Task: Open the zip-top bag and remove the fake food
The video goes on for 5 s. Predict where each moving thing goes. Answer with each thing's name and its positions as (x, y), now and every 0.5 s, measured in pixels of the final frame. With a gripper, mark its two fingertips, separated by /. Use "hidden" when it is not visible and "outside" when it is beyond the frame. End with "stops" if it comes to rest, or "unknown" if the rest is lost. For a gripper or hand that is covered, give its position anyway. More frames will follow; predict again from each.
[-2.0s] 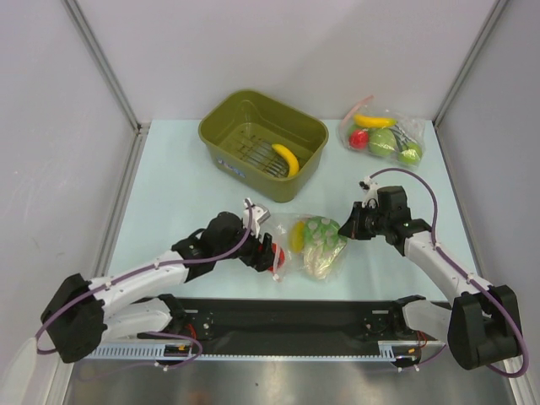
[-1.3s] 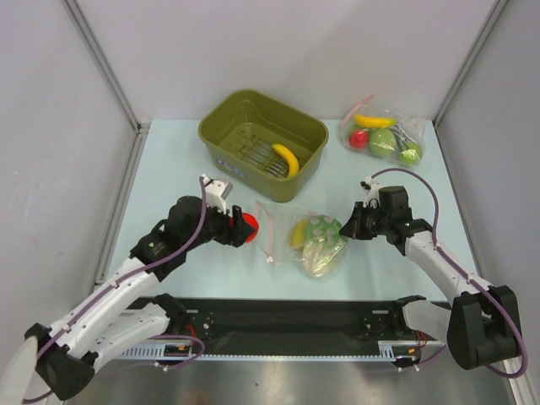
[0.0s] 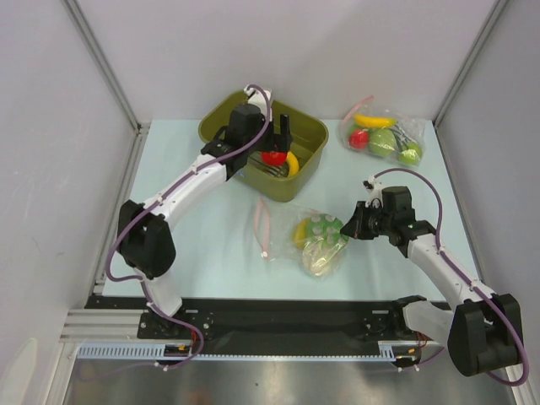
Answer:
red toy tomato: (273, 154) hidden (224, 150) stops
clear zip-top bag with pink zipper: (300, 237) (300, 237) (300, 237) (300, 237) (301, 238) (307, 240) (310, 240) (312, 240) (317, 240) stops
robot's left gripper: (264, 135)/(291, 139) (255, 141)/(277, 145) (243, 192)/(250, 194) (250, 213)/(257, 215) (261, 223)/(267, 226) (280, 239)/(286, 245) (289, 234)/(299, 245) (293, 223)/(306, 233) (301, 221)/(315, 233) (296, 222)/(314, 235) (299, 229)/(312, 238)

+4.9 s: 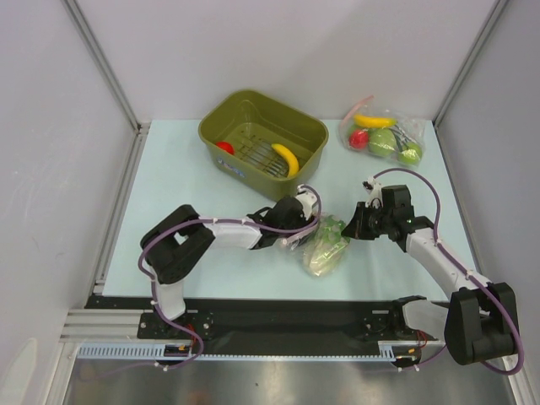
yellow toy starfruit: hidden (301, 223) (300, 237) (302, 235) (305, 232) (307, 229) hidden (296, 230) (277, 230) (248, 219) (250, 160)
clear zip-top bag with pink zipper: (318, 241) (316, 242) (313, 241) (314, 241) (316, 241) (318, 241) (318, 241) (318, 241) (313, 238) (310, 235) (309, 234)
robot's left gripper: (299, 229)/(312, 238) (287, 226)/(301, 235) (277, 232)/(293, 243) (286, 231)/(302, 241) (292, 232)/(309, 242) (297, 231)/(313, 242) (295, 235)/(308, 244) (284, 232)/(297, 242) (266, 232)/(280, 242) (235, 233)/(251, 240) (239, 163)/(257, 167)

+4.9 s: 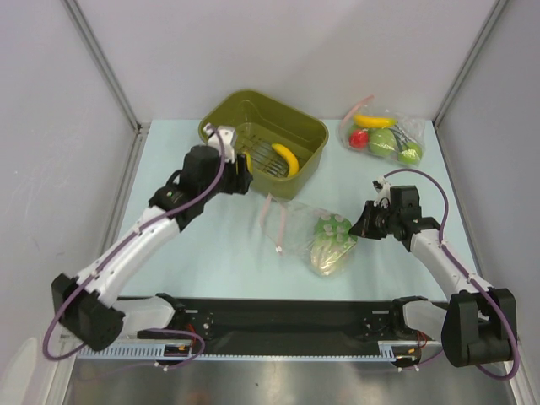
yellow toy starfruit: (246, 164) (277, 134) hidden hidden (245, 157) stops
clear zip-top bag with pink zipper: (309, 234) (310, 233) (310, 233) (310, 233) (311, 233) (317, 236) (319, 240) (319, 241) (321, 242) (319, 243) (313, 242)
robot's left gripper: (233, 173)/(251, 177) (267, 140)/(285, 145) (269, 139)/(288, 145) (256, 178)/(266, 184) (271, 211)/(280, 217) (290, 230)/(297, 237) (310, 243)/(315, 251) (313, 245)/(320, 253) (318, 244)/(327, 253) (324, 250)/(324, 250) (311, 249)/(311, 249)

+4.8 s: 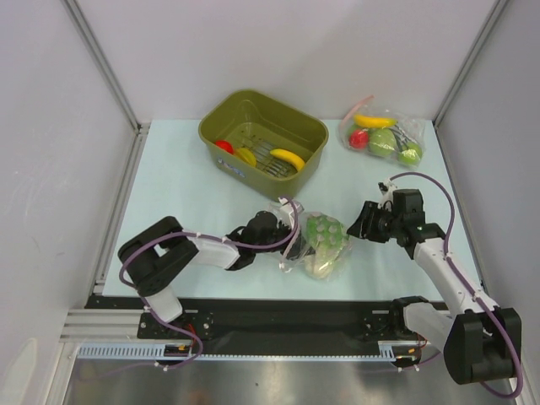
green and white toy cabbage: (326, 245) (322, 243) (314, 236) (302, 224) (293, 223) (285, 229) (279, 224) (276, 221) (266, 214) (268, 217) (275, 230)
clear zip-top bag with pink zipper: (314, 242) (311, 241) (307, 235) (302, 226) (294, 226) (283, 230) (279, 226) (273, 224) (268, 220) (277, 222) (294, 225)
robot's left gripper: (314, 250)/(314, 250) (309, 248)/(309, 248) (303, 243)/(303, 243) (291, 230)/(291, 230) (280, 230)/(280, 230) (276, 235)/(276, 235) (273, 229)/(273, 229) (270, 228)/(270, 228) (259, 223)/(259, 223) (260, 227)/(260, 227) (270, 235)/(270, 235)
robot's right gripper: (348, 231)/(358, 233) (341, 236)/(350, 238) (343, 238)/(343, 238) (346, 230)/(346, 230) (361, 216)/(361, 216) (334, 230)/(343, 232) (309, 239)/(317, 240) (296, 244)/(299, 244) (308, 238)/(308, 238) (332, 229)/(332, 229) (350, 220)/(350, 220)

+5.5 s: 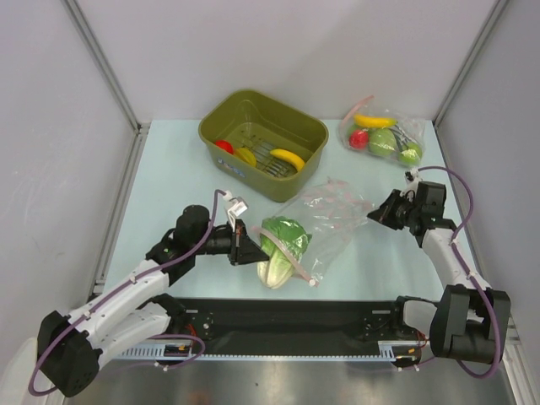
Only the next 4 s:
green and white toy cabbage: (283, 251) (273, 266) (261, 242) (246, 187) (249, 134) (262, 120) hidden (269, 141) (272, 142)
clear zip-top bag with pink zipper: (314, 229) (321, 230) (326, 220) stops
robot's left gripper: (268, 256)/(268, 256) (260, 270)/(260, 270) (245, 246)/(245, 246) (235, 202)/(235, 202) (245, 129)/(245, 129) (250, 131)/(271, 130) (237, 139)/(264, 139) (190, 164)/(221, 162) (174, 177)/(207, 174)
robot's right gripper: (370, 214)/(370, 214) (380, 216)/(380, 216) (389, 219)/(389, 219) (380, 215)/(403, 228) (386, 195)/(410, 208) (379, 199)/(403, 210) (377, 199)/(401, 210) (377, 185)/(402, 194) (378, 180)/(404, 187)

